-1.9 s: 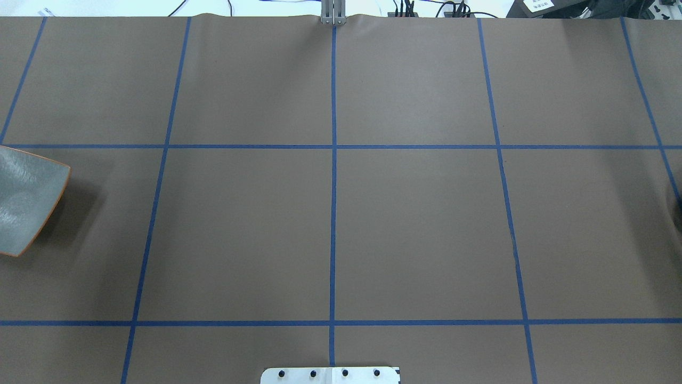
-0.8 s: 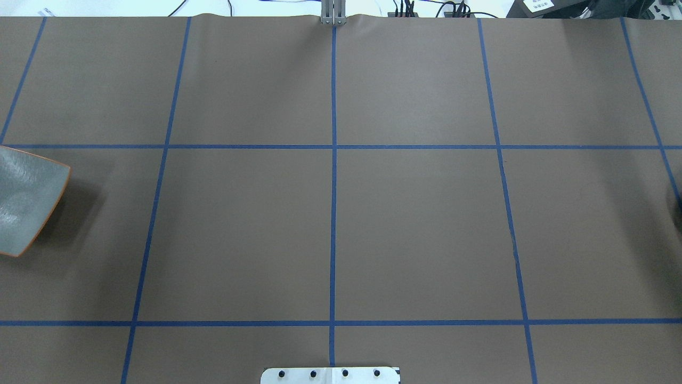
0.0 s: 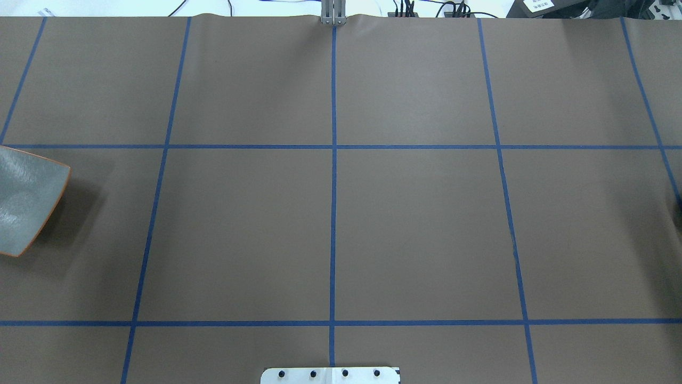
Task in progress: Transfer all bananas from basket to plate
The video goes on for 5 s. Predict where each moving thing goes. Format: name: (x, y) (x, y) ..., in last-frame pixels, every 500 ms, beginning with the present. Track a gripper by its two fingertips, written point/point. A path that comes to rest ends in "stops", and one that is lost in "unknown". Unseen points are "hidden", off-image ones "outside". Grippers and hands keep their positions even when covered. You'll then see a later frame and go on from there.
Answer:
yellow banana with dark tip: hidden hidden hidden hidden hidden hidden (677, 110) (664, 93) (607, 82) (531, 78) (454, 74)
robot's left gripper: outside outside outside outside outside outside outside (12, 45)/(45, 64) (115, 33)/(148, 40) (252, 75)/(284, 79) (328, 120)/(361, 129)
robot's right gripper: outside outside outside outside outside outside outside (633, 56)/(647, 63) (556, 39)/(569, 50) (477, 38)/(490, 50) (416, 52)/(429, 63)

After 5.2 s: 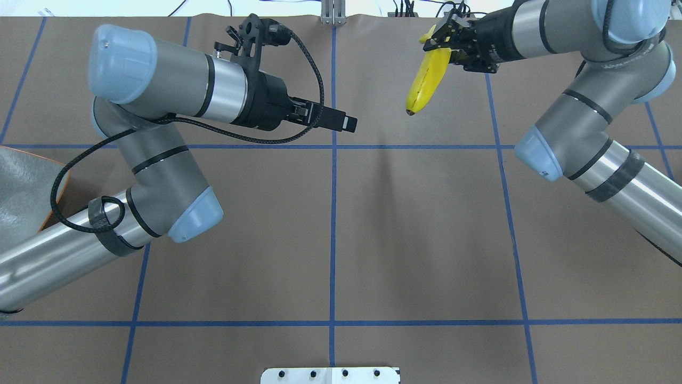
yellow banana with dark tip: (429, 73) (372, 108) (357, 123) (356, 125) (359, 128) (346, 130) (297, 133) (197, 130) (97, 127) hidden hidden
robot's left gripper: (336, 124)/(370, 134) (339, 126)/(375, 131) (339, 128)/(374, 132) (352, 139)/(374, 141) (362, 150)/(376, 153) (357, 151)/(371, 153) (311, 159)/(324, 161) (219, 160)/(230, 161) (107, 150)/(118, 153) (13, 156)/(26, 162) outside
robot's right gripper: (400, 58)/(414, 69) (366, 83)/(380, 94) (354, 98)/(369, 108) (351, 100)/(366, 110) (350, 95)/(368, 106) (359, 85)/(395, 107) (437, 61)/(475, 78) (528, 58)/(569, 63) (620, 68)/(663, 64) (661, 80)/outside (662, 80)/outside

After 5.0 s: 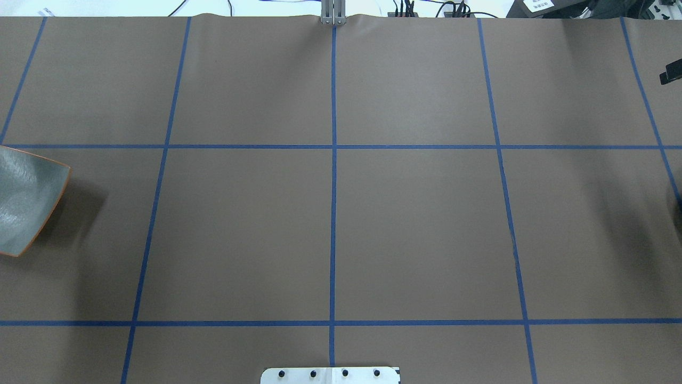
robot's left gripper: outside outside outside outside outside/(17, 174) (3, 134)/(32, 156) (10, 131)/(38, 154) stops
robot's right gripper: (662, 80)/outside (662, 80)/outside (662, 80)/outside (662, 81)/outside (669, 93)/outside outside outside outside outside outside outside

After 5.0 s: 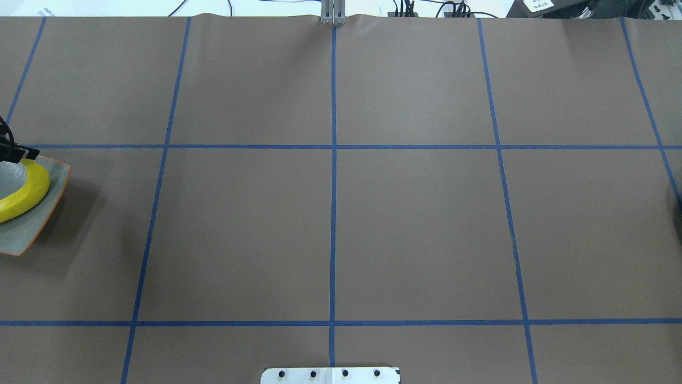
bright yellow banana: hidden hidden hidden hidden (596, 67) (520, 66) (450, 80) (387, 102) (377, 104) (373, 107) (368, 112)
robot's left gripper: (10, 133)/(37, 155) (10, 133)/(37, 155) (11, 132)/(39, 153) (35, 108)/(66, 122) (112, 74)/(143, 77) (227, 74)/(259, 72) (306, 84)/(343, 77) (331, 107)/(370, 101) (344, 131)/(383, 127) (349, 137)/(387, 134) (352, 137)/(387, 135)
robot's right gripper: outside outside outside (657, 61)/(673, 60) (590, 50)/(606, 53) (521, 43)/(537, 50) (437, 58)/(454, 69) (385, 79)/(402, 90) (374, 80)/(392, 91) (369, 87)/(386, 97) (363, 92)/(381, 102)

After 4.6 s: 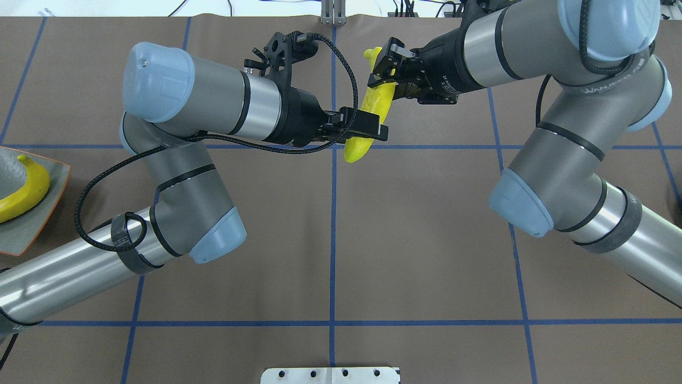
bright yellow banana: (372, 108) (367, 114) (363, 119) (359, 124) (299, 140) (191, 132) (66, 113) (11, 110) (1, 139) (2, 172) (26, 197)
robot's left gripper: (349, 137)/(387, 135) (353, 138)/(387, 136) (366, 140)/(382, 139) (359, 145)/(374, 144) (310, 162)/(323, 162) (202, 149)/(214, 150) (60, 134)/(72, 143) outside outside outside outside/(1, 224)
robot's right gripper: (367, 89)/(385, 100) (362, 92)/(380, 102) (361, 88)/(381, 99) (374, 64)/(414, 85) (452, 50)/(490, 62) (539, 56)/(576, 56) (602, 66)/(640, 61) (608, 69)/(646, 63) stops

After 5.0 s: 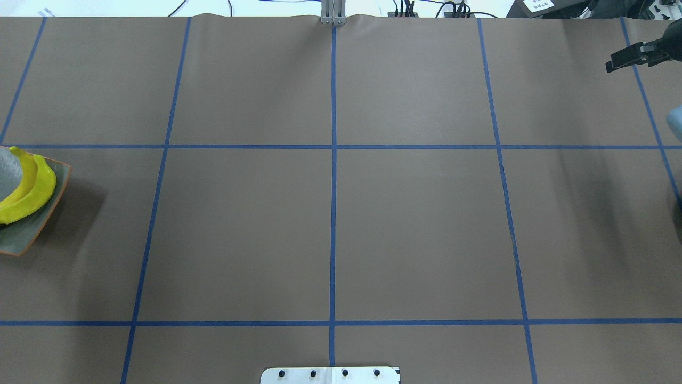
robot's left gripper: outside/(2, 225) outside/(7, 235) (23, 162)/(46, 195) (46, 129)/(70, 157) stops
robot's right gripper: (607, 68)/(646, 62) (607, 68)/(645, 62) (640, 76)/(677, 69) outside outside outside outside outside outside outside outside

